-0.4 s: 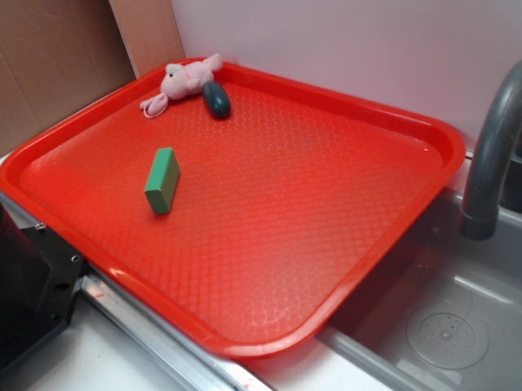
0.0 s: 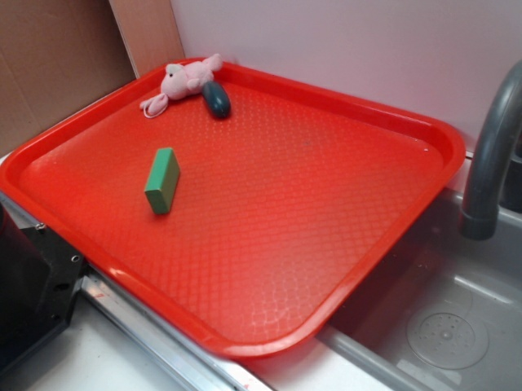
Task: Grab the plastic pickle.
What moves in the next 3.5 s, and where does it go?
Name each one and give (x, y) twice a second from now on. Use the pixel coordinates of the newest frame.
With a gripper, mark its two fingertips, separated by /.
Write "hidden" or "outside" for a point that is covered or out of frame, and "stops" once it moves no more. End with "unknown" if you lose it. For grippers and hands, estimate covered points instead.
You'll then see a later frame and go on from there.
robot's right gripper: outside (39, 4)/outside (98, 33)/(162, 10) (151, 68)/(207, 47) (179, 99)/(229, 80) (196, 108)/(241, 89) (202, 106)/(234, 95) (192, 107)/(225, 100)

